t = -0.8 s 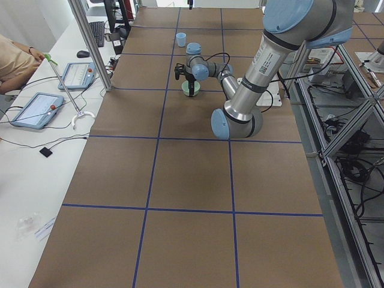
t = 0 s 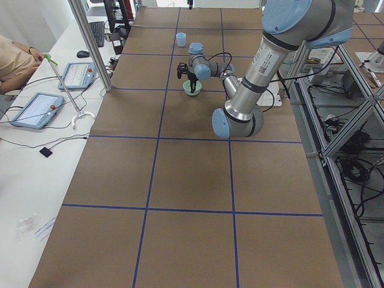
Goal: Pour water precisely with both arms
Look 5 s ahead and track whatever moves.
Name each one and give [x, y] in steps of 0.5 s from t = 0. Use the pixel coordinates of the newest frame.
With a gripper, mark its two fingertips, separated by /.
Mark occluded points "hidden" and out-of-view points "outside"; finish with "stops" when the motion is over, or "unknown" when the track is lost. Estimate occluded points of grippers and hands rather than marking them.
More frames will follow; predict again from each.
pale green bowl: [192, 88] [190, 88] [189, 88] [185, 113] [181, 138] [179, 156] [178, 163] [177, 167] [177, 170] stops
robot's left gripper: [192, 93]/[192, 92] [191, 86]/[191, 85] [187, 96]/[187, 96] [178, 122]/[178, 122] [174, 149]/[174, 148] [173, 163]/[173, 163] [172, 169]/[173, 169] [171, 175]/[172, 173] [168, 174]/[173, 164] [155, 182]/[164, 166] [142, 194]/[155, 177]

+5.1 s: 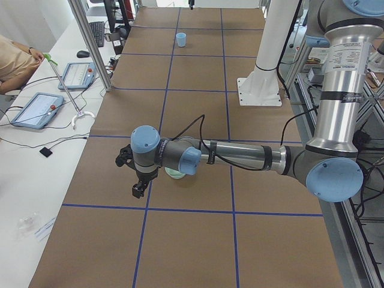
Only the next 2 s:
robot's left gripper: [142, 195]/[155, 177] [142, 201]/[154, 181] [147, 211]/[158, 189] [152, 211]/[157, 188] [156, 215]/[160, 191]

